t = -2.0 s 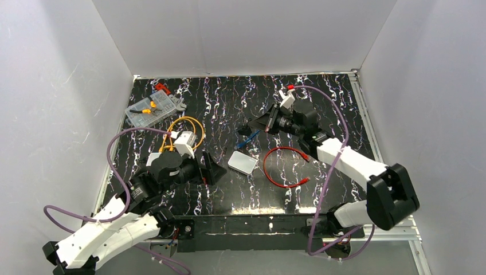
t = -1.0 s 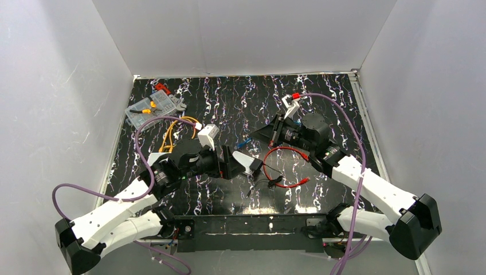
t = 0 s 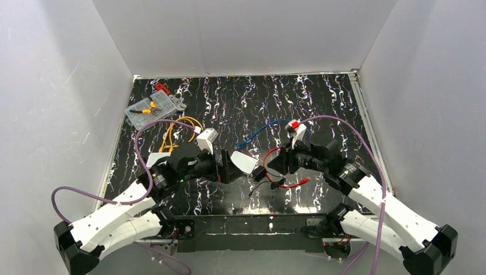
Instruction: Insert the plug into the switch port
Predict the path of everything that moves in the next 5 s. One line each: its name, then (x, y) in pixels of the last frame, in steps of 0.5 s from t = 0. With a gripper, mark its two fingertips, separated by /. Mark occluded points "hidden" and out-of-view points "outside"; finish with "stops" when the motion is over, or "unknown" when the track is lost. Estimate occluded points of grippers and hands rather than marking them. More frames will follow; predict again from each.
robot's left gripper: (227, 168)/(243, 173) (224, 176)/(240, 180) (219, 180)/(235, 183) (213, 185)/(228, 185) (212, 186)/(227, 186) (211, 186)/(226, 186) (210, 187)/(225, 187) (209, 189)/(224, 190) (223, 196)/(236, 196) (232, 199)/(241, 197) (236, 199)/(240, 197)
robot's right gripper: (267, 164)/(273, 159) (263, 185)/(265, 175) (257, 195)/(256, 184) (255, 194)/(252, 185) (251, 196)/(247, 188) (249, 195)/(248, 192) (248, 197)/(248, 197) (249, 202)/(249, 202) (245, 200)/(245, 200) (242, 198)/(242, 198) (239, 196)/(239, 196)

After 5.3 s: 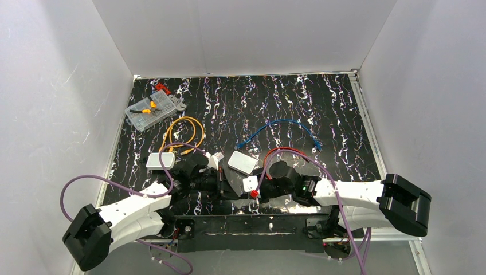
black power adapter with cord and plug: (260, 180) (260, 180) (259, 181) (259, 182) (259, 182) (259, 182) (259, 182) (259, 177) (259, 172) (261, 166) (301, 159)
robot's left gripper: (239, 198)/(239, 198) (240, 198)/(240, 198) (240, 198)/(240, 198) (240, 199)/(240, 199) (241, 200)/(241, 200) (240, 201)/(240, 201) (241, 200)/(241, 200) (238, 201)/(243, 200) (226, 189)/(238, 190) (224, 190)/(237, 191) (222, 182)/(239, 181)
robot's right gripper: (240, 197)/(240, 197) (242, 198)/(242, 194) (249, 197)/(250, 180) (250, 203)/(249, 192) (246, 202)/(245, 195) (244, 202)/(244, 197) (244, 201)/(243, 199) (244, 198)/(244, 198) (255, 163)/(255, 163) (277, 125)/(277, 125) (296, 118)/(296, 118)

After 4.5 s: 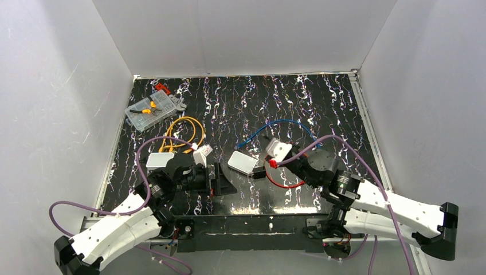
white network switch: (242, 162) (242, 162) (242, 162) (242, 162) (242, 162) (237, 168) (232, 175) (229, 179) stops
black power adapter with cord and plug: (261, 166) (303, 158) hidden hidden hidden (283, 152) (285, 155) (288, 160) (290, 163) stops
robot's left gripper: (224, 190)/(237, 191) (223, 187)/(239, 187) (213, 167)/(233, 165) (205, 168)/(225, 164) (202, 169)/(222, 164) (200, 171)/(219, 166) (199, 172)/(218, 167) (203, 170)/(222, 166) (212, 170)/(230, 168) (215, 176)/(231, 174) (217, 177)/(232, 175)
robot's right gripper: (268, 136)/(268, 136) (298, 113)/(298, 113) (281, 139)/(281, 139) (260, 147)/(260, 147) (252, 152)/(252, 152) (246, 162)/(246, 162) (244, 172)/(244, 172) (251, 174)/(251, 174) (252, 183)/(252, 183) (248, 188)/(248, 188) (245, 187)/(245, 187)

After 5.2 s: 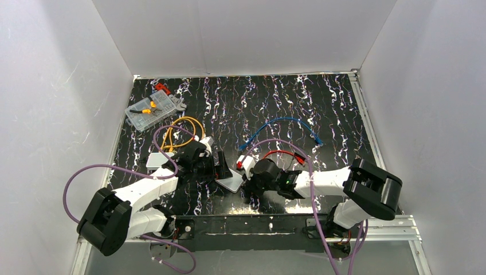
white network switch: (230, 180) (230, 180) (230, 178) (231, 176) (232, 174) (233, 171) (233, 171) (232, 174) (230, 181) (232, 200) (232, 200)
black power adapter with cord and plug: (289, 166) (289, 166) (289, 166) (289, 166) (289, 166) (289, 166) (289, 166) (289, 166) (288, 166) (286, 173) (276, 182)
robot's left gripper: (216, 177)/(232, 175) (216, 177)/(232, 176) (218, 174)/(231, 174) (219, 173)/(228, 174) (221, 171)/(229, 172) (221, 170)/(229, 171) (221, 170)/(229, 171) (221, 173)/(230, 174) (213, 182)/(230, 180) (208, 185)/(226, 182) (207, 185)/(225, 182)
robot's right gripper: (246, 187)/(246, 187) (245, 186)/(245, 186) (244, 186)/(244, 186) (244, 184)/(244, 184) (246, 181)/(246, 181) (246, 174)/(246, 174) (245, 175)/(245, 175) (246, 177)/(246, 177) (244, 186)/(244, 186) (248, 199)/(248, 194) (262, 158)/(276, 146)

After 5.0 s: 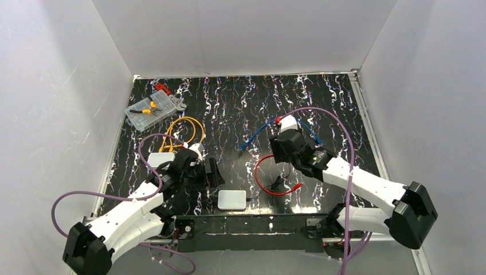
black power adapter with cord and plug: (276, 182) (278, 183) (277, 185) (277, 184) (274, 178) (267, 171) (252, 164) (228, 157) (227, 157) (226, 153) (226, 149)
robot's left gripper: (207, 185)/(225, 183) (208, 185)/(226, 183) (208, 185)/(226, 183) (208, 186)/(226, 184) (208, 186)/(226, 184) (207, 186)/(225, 183) (204, 186)/(222, 183) (201, 187)/(219, 184) (201, 188)/(218, 184) (203, 188)/(220, 184) (207, 199)/(224, 195)
robot's right gripper: (276, 151)/(292, 146) (280, 162)/(293, 161) (282, 164)/(292, 164) (288, 161)/(288, 161) (290, 150)/(290, 150) (268, 148)/(268, 148) (239, 134)/(239, 134) (222, 135)/(222, 135) (217, 145)/(226, 136) (233, 150)/(244, 140) (249, 200)/(256, 190)

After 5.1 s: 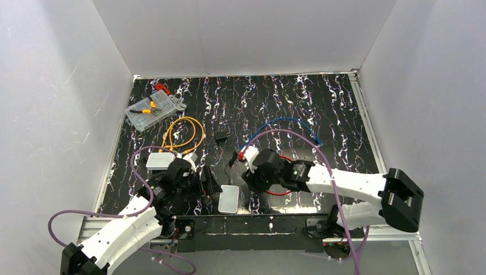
robot's left gripper: (205, 195)/(222, 191) (212, 200)/(228, 195) (217, 197)/(232, 192) (220, 193)/(234, 188) (219, 182)/(235, 179) (216, 179)/(233, 177) (212, 179)/(230, 177) stops
robot's right gripper: (248, 188)/(257, 177) (247, 204)/(250, 199) (239, 201)/(241, 199) (237, 190)/(238, 189) (240, 182)/(242, 181) (249, 174)/(259, 170) (277, 167)/(290, 166) (263, 155)/(276, 147) (252, 158)/(257, 143) (246, 156)/(246, 142) (242, 151)/(242, 140)

